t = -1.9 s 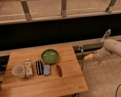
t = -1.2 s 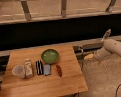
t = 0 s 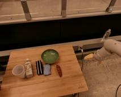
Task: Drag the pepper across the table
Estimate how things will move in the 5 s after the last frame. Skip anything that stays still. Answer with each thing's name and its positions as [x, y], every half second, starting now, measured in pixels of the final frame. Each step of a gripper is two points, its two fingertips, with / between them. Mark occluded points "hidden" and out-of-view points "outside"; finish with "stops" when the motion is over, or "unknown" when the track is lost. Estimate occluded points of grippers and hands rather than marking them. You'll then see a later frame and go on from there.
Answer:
robot's right gripper: [85, 60]/[96, 64] [83, 61]/[95, 64] [70, 64]/[83, 64] [66, 68]/[78, 66] [62, 70]/[74, 66] [52, 73]/[64, 66] [52, 73]/[63, 67] [50, 72]/[61, 67] [50, 70]/[61, 66] [52, 70]/[62, 66] [56, 70]/[59, 69]

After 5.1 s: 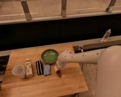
red chili pepper: [58, 72] [58, 72] [60, 69] [62, 67] [63, 66] [69, 65] [73, 67] stops
robot's right gripper: [56, 70]/[59, 69] [57, 70]/[58, 70] [59, 67]/[59, 67] [62, 64]/[63, 64] [62, 64]/[63, 64] [69, 64]/[70, 64] [74, 66]/[74, 66] [74, 66]/[75, 66] stops

